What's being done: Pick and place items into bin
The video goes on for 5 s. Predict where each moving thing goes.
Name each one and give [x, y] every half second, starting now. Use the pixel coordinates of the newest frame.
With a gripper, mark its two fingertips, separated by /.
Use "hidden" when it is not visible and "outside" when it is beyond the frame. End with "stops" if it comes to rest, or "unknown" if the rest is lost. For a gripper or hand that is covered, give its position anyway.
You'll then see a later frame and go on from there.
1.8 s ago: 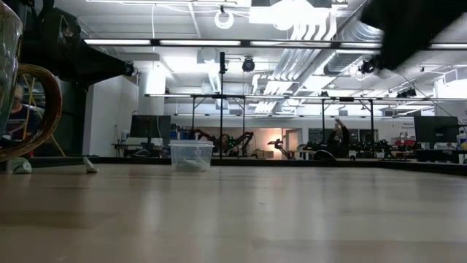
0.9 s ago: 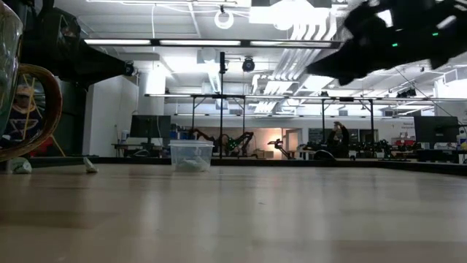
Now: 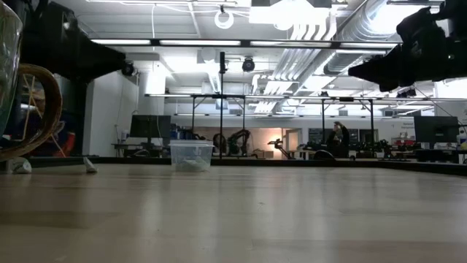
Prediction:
small white crumpled packet: [90, 167] [90, 167] [90, 167] [90, 167] [90, 167] [90, 167] [91, 167] [126, 141] [180, 116] [187, 148] [190, 159]
robot's left gripper: [122, 62]/[121, 51] [126, 81]/[133, 62] [108, 123]/[126, 112] [79, 146]/[104, 138] [64, 156]/[91, 151] [67, 161]/[94, 157] [74, 162]/[98, 158] [113, 147]/[115, 146] [185, 95]/[187, 93] [184, 124]/[192, 120] [131, 129]/[146, 113]
robot's right gripper: [349, 71]/[348, 71] [347, 77]/[347, 77] [347, 77]/[347, 77] [347, 82]/[347, 82] [347, 83]/[347, 83] stops

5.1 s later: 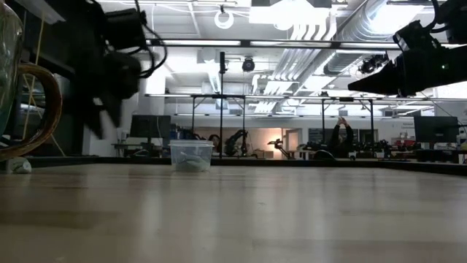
pale green crumpled wad: [20, 166] [20, 166] [20, 166] [20, 166] [20, 166] [20, 166] [20, 166] [20, 166] [22, 166] [62, 157] [160, 133]
robot's left gripper: [99, 132]/[117, 117] [28, 133]/[46, 129] [29, 141]/[40, 137] [11, 151]/[13, 148] [67, 141]/[64, 138] [36, 149]/[19, 145] [33, 151]/[14, 150] [24, 155]/[5, 155] [10, 161]/outside [29, 159]/[27, 159] [177, 126]/[177, 126]

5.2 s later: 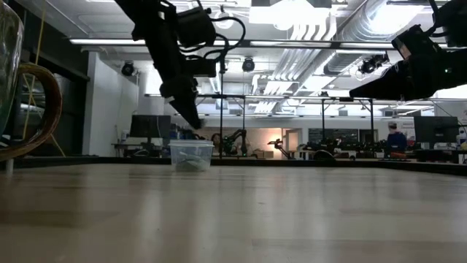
pale green crumpled wad: [198, 124] [195, 149] [193, 159] stops
robot's left gripper: [195, 120]/[195, 120] [195, 121]/[196, 121] [207, 107]/[210, 104] [164, 59]/[163, 58] [135, 58]/[134, 57] [125, 47]/[124, 46] [121, 58]/[120, 56] [121, 58]/[120, 56] [121, 58]/[119, 56] [123, 66]/[118, 59] [123, 67]/[118, 59]
robot's right gripper: [349, 93]/[349, 93] [349, 93]/[349, 93] [349, 93]/[349, 93] [348, 88]/[348, 88] [350, 76]/[349, 77] [352, 74]/[352, 74] [357, 77]/[357, 77] [351, 84]/[351, 85] stops

